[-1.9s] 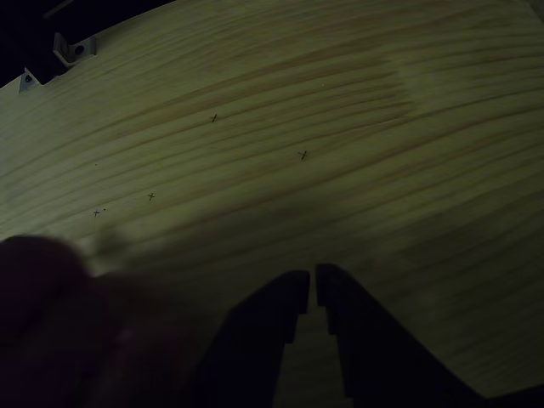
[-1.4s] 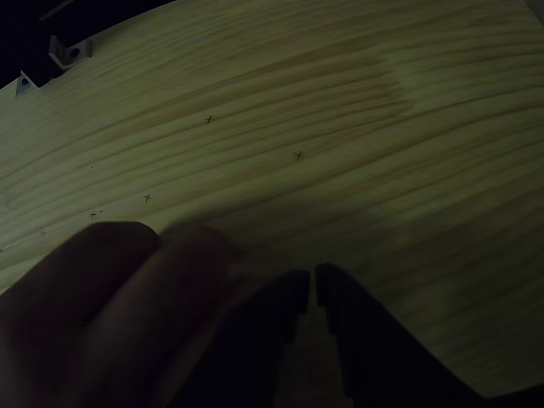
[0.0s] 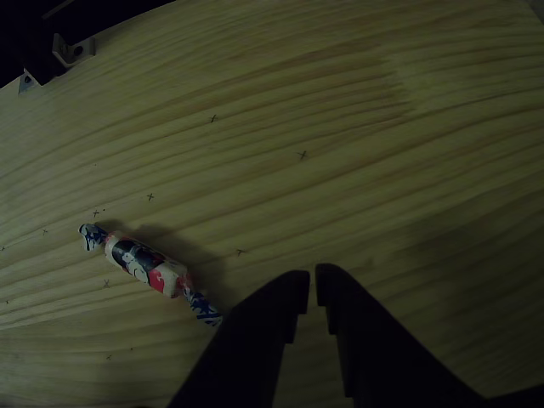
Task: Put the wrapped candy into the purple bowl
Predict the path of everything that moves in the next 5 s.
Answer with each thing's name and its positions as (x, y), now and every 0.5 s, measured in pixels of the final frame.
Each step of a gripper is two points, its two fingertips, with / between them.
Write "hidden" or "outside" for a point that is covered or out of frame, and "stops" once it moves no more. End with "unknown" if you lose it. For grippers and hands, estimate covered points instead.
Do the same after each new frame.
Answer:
wrapped candy: (148, 268) (155, 261) (163, 253) (149, 253) (135, 247) (187, 227) (242, 227) (260, 231) (258, 248) (255, 258) (267, 258)
black gripper: (304, 275)/(321, 268) (297, 274)/(321, 268) (291, 273)/(321, 268) (293, 273)/(321, 268) (298, 274)/(321, 268) (278, 272)/(321, 269) (252, 270)/(321, 268) (232, 269)/(321, 268) (224, 269)/(321, 268) (222, 269)/(321, 268) (217, 269)/(321, 268)

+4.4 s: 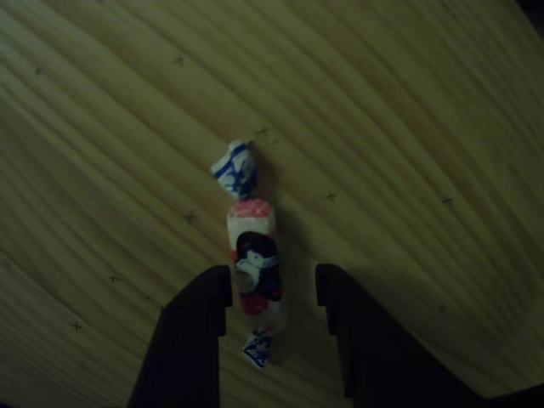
wrapped candy: (253, 258) (264, 258) (279, 258) (290, 259) stops
black gripper: (224, 269)/(321, 268) (211, 269)/(321, 268) (240, 270)/(322, 268) (263, 270)/(322, 268) stops

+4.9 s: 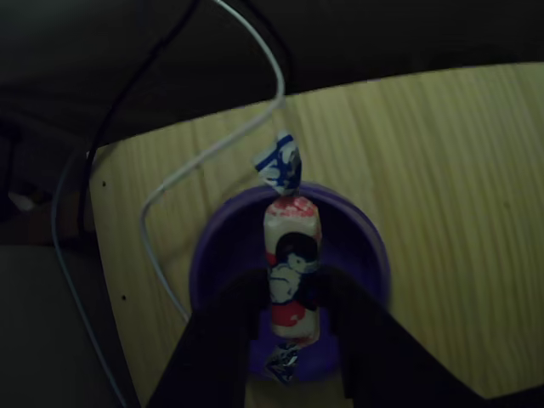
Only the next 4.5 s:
wrapped candy: (290, 261) (290, 260) (283, 264) (244, 278) (162, 284) (96, 288) hidden hidden hidden hidden
black gripper: (263, 271)/(322, 269) (263, 271)/(322, 269) (249, 271)/(321, 269) (219, 271)/(321, 270) (266, 275)/(321, 271) (304, 278)/(320, 272) (304, 278)/(321, 272) (303, 276)/(321, 270) stops

